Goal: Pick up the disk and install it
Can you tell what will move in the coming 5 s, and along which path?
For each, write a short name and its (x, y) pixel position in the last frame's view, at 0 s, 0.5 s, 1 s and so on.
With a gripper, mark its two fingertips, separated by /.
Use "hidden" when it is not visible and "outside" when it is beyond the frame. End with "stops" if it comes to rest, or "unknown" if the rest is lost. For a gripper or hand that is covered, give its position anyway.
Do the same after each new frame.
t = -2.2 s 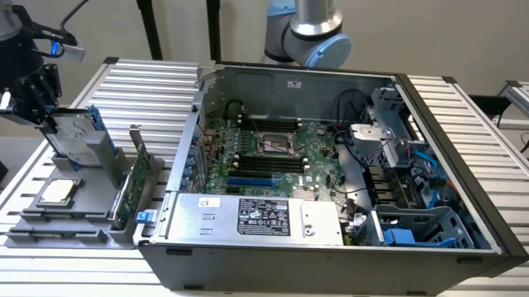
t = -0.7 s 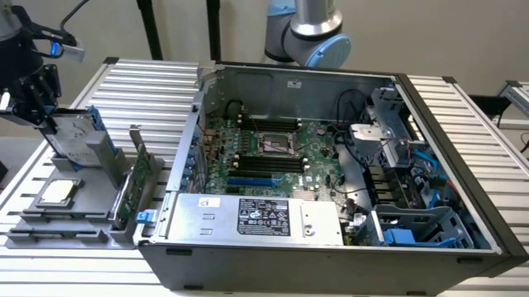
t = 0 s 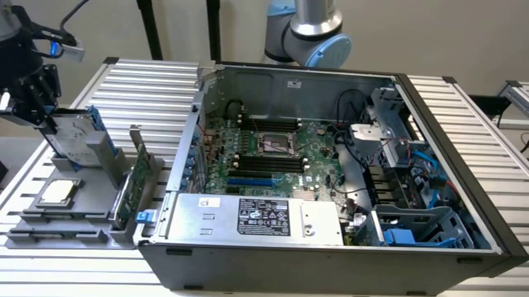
hard disk in blue caddy: (83, 140) (81, 137) (77, 131) (71, 122) (65, 111) (61, 100) (64, 89) (67, 78) (73, 66) (81, 54) (93, 50)
black robot gripper: (50, 133)/(53, 125) (47, 129)/(50, 122) (42, 123)/(46, 116) (36, 114)/(39, 106) (28, 103)/(32, 95) (23, 92)/(27, 84) (26, 79)/(30, 72) (29, 66)/(33, 59) (35, 53)/(39, 47) (43, 40)/(47, 34) (56, 36)/(60, 29)

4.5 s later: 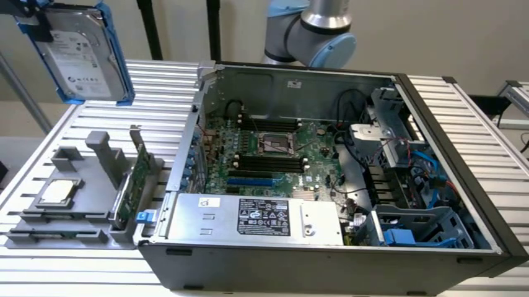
hard disk in blue caddy: (81, 54) (93, 50) (105, 45) (119, 37) (132, 29) (146, 24) (163, 26) (180, 29) (199, 31) (218, 34) (237, 36)
black robot gripper: (43, 40)/(47, 34) (56, 36)/(60, 29) (70, 29)/(73, 23) (84, 19)/(88, 15) (99, 9)/(102, 7) (113, 2)/(117, 0) (130, 2)/(133, 0) (148, 2)/(150, 0) (168, 6)/(170, 2) (188, 9)/(190, 4) (209, 12)/(210, 6)

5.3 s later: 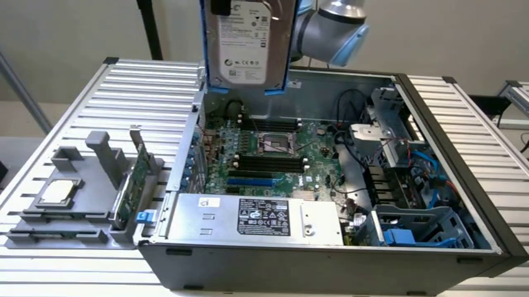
hard disk in blue caddy: (249, 38) (270, 43) (291, 47) (311, 52) (331, 57) (347, 63) (361, 67) (374, 75) (386, 86) (401, 97) (416, 108)
black robot gripper: (221, 14)/(222, 7) (242, 21)/(243, 14) (264, 27)/(264, 20) (285, 34)/(285, 26) (306, 40)/(305, 33) (322, 47)/(321, 40) (335, 53)/(334, 45) (348, 62)/(346, 54) (361, 73)/(359, 65) (380, 84)/(378, 76) (400, 95)/(397, 87)

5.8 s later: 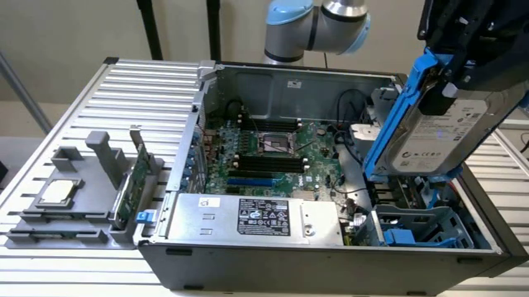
hard disk in blue caddy: (441, 125) (455, 138) (464, 148) (466, 156) (468, 164) (465, 169) (462, 171) (459, 175) (457, 177) stops
black robot gripper: (431, 113)/(427, 105) (449, 127)/(445, 119) (461, 140)/(456, 131) (463, 149)/(459, 140) (465, 159)/(461, 150) (461, 163)/(457, 154) (456, 166)/(452, 157) (453, 170)/(449, 161) (450, 172)/(446, 163) stops

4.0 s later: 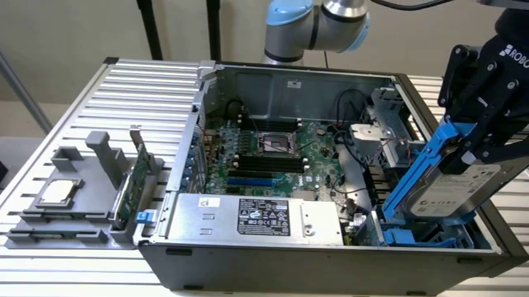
hard disk in blue caddy: (457, 177) (458, 178) (457, 180) (455, 181) (454, 182) (453, 183) (451, 184) (451, 184) (450, 183) (448, 182) (446, 182)
black robot gripper: (450, 172)/(446, 163) (452, 174)/(448, 165) (451, 176)/(447, 167) (449, 177)/(445, 168) (447, 179)/(443, 170) (445, 180)/(441, 171) (443, 181)/(439, 172) (442, 181)/(438, 172) (442, 180)/(438, 171) (440, 179)/(436, 170) (438, 179)/(434, 170)

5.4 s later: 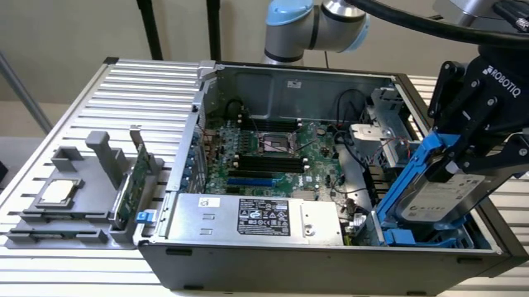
hard disk in blue caddy: (444, 184) (443, 187) (441, 190) (439, 193) (437, 196) (435, 198) (432, 202) (425, 211) (418, 220) (411, 228) (405, 235)
black robot gripper: (436, 181)/(431, 172) (436, 184)/(431, 175) (434, 186)/(430, 177) (431, 189)/(427, 180) (429, 191)/(425, 182) (427, 193)/(423, 184) (425, 195)/(420, 185) (426, 196)/(419, 183) (428, 197)/(418, 181) (429, 197)/(417, 179) (430, 198)/(416, 177)

